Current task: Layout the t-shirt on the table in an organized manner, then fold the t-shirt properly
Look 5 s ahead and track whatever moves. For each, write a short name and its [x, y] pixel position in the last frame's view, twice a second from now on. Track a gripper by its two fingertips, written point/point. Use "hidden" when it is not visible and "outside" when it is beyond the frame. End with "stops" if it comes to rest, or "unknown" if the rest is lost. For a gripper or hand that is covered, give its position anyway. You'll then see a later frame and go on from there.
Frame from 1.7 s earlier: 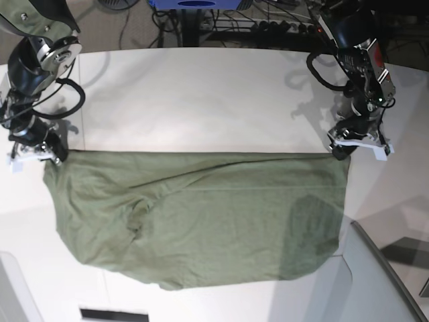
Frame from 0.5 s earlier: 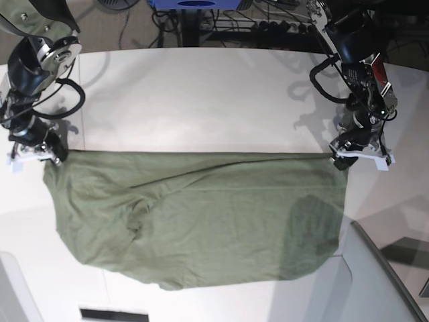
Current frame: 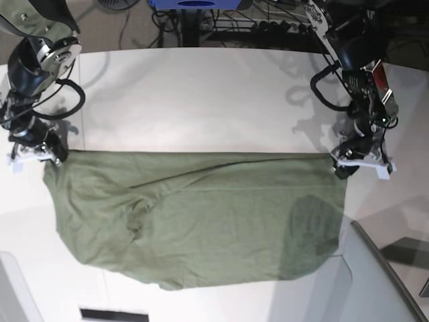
robot's left gripper: [353, 164]/[341, 175] [349, 183]/[336, 193] [351, 150]/[342, 162] [350, 161]/[341, 174] [337, 181]/[327, 193] [331, 182]/[327, 187] [325, 192]/[322, 196] [360, 195]/[356, 199] [369, 133]/[357, 149] [353, 154]/[342, 169] [351, 158]/[339, 172]

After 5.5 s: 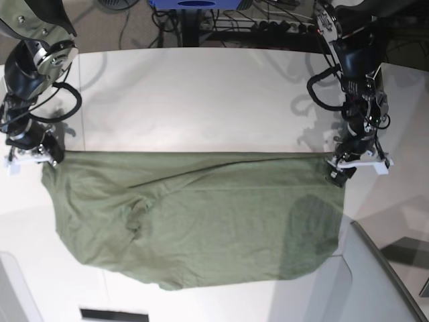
green t-shirt: [198, 214] [198, 214] [196, 211] [196, 227] [195, 219] [192, 185] [192, 161] [192, 142] [189, 136] stops
robot's left gripper: [349, 161]/[337, 175] [343, 163]/[340, 167] [334, 164]/[333, 165] [351, 194]/[350, 194] [359, 187]/[358, 188] [350, 136]/[349, 137] [351, 107]/[351, 107] [346, 92]/[345, 93] [344, 85]/[343, 86] [344, 86]/[344, 87] [349, 85]/[341, 90]
robot's right gripper: [58, 165]/[58, 165] [58, 165]/[58, 165] [56, 164]/[55, 163] [36, 202]/[35, 202] [33, 200]/[33, 199] [40, 148]/[39, 148] [46, 102]/[45, 102] [40, 94]/[39, 94] [42, 81]/[42, 81] [42, 80]/[41, 80] [47, 82]/[36, 78]

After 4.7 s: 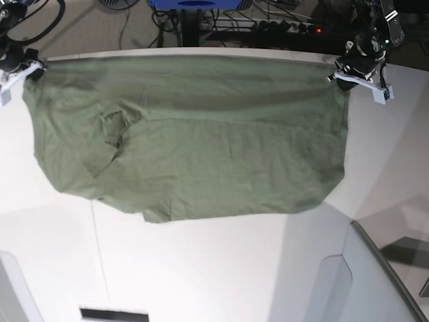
green t-shirt: [189, 135] [189, 135] [189, 135] [189, 135] [189, 135] [189, 135] [190, 134] [191, 133] [196, 131] stops
robot's left gripper: [344, 86]/[343, 87] [368, 79]/[351, 91] [392, 123]/[369, 138] [323, 149]/[323, 149] [327, 140]/[327, 140] [219, 148]/[219, 147] [160, 126]/[160, 126] [164, 124]/[164, 124] [162, 132]/[162, 132] [280, 171]/[280, 171] [337, 146]/[337, 146]
robot's right gripper: [42, 80]/[41, 80] [39, 80]/[21, 72] [12, 160]/outside [54, 193]/[38, 186] [52, 175]/[50, 174] [52, 179]/[52, 179] [50, 179]/[49, 179] [53, 156]/[52, 156] [81, 116]/[80, 116] [84, 117]/[64, 120] [89, 152]/[72, 151]

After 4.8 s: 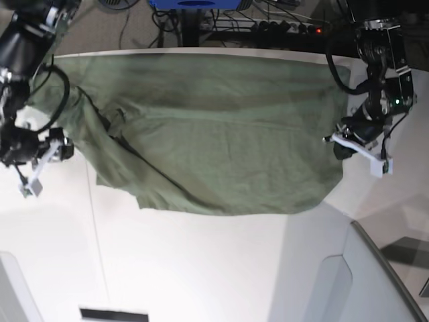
green t-shirt: [198, 131] [197, 131] [195, 131] [191, 133] [194, 132] [194, 132] [192, 132] [192, 133] [192, 134] [175, 127] [173, 124]
robot's left gripper: [338, 156]/[338, 156] [337, 146]/[337, 146] [336, 146]/[336, 146] [335, 141]/[335, 141] [335, 144]/[335, 144] [342, 161]/[342, 161] [358, 153]/[339, 166] [344, 159]/[332, 166] [332, 177]/[332, 178] [299, 145]/[298, 145] [314, 133]/[295, 127]
robot's right gripper: [75, 157]/[57, 158] [89, 155]/[76, 154] [76, 178]/[75, 178] [69, 211]/[67, 211] [96, 150]/[94, 150] [84, 177]/[83, 177] stops

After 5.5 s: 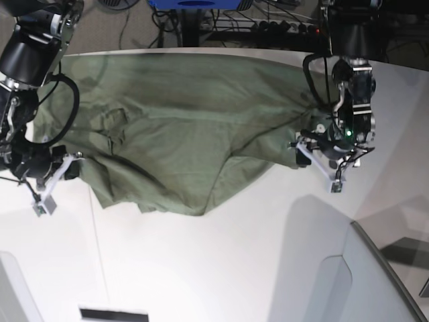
green t-shirt: [178, 124] [178, 124] [182, 127] [191, 133] [193, 137] [192, 139] [190, 140] [188, 142] [187, 142] [187, 141] [184, 129]
robot's left gripper: [329, 166]/[302, 165] [311, 168]/[290, 169] [314, 186]/[313, 186] [332, 214]/[331, 214] [338, 229]/[337, 229] [339, 243]/[338, 243] [340, 232]/[339, 232] [339, 231]/[338, 231] [338, 230]/[337, 230] [340, 219]/[339, 219] [353, 197]/[352, 197]
robot's right gripper: [81, 178]/[80, 178] [81, 178]/[80, 178] [81, 178]/[80, 178] [80, 184]/[79, 185] [81, 184]/[79, 185] [74, 210]/[73, 210] [64, 222]/[63, 222] [70, 225]/[68, 225] [60, 223]/[59, 223] [56, 221]/[55, 221] [56, 184]/[55, 184]

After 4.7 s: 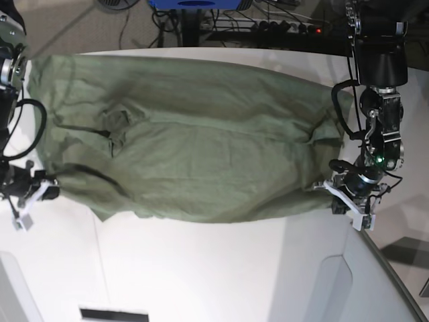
green t-shirt: [188, 140] [182, 121] [181, 119] [180, 117] [180, 117] [180, 117] [180, 117] [180, 117] [182, 116] [185, 115] [186, 114]
robot's left gripper: [338, 211]/[337, 211] [358, 192]/[357, 192] [351, 187]/[350, 187] [345, 181]/[344, 181] [338, 175]/[337, 175] [376, 184]/[340, 186] [419, 109]/[394, 127] [418, 94]/[396, 114] [402, 95]/[379, 114] [398, 101]/[375, 120] [383, 112]/[358, 129]
robot's right gripper: [60, 199]/[58, 199] [56, 180]/[54, 180] [47, 165]/[46, 165] [57, 146]/[56, 146] [60, 137]/[55, 138] [64, 185]/[40, 190] [103, 200]/[81, 202] [96, 184]/[86, 184] [95, 185]/[94, 185] [101, 145]/[100, 145] [108, 113]/[108, 113]

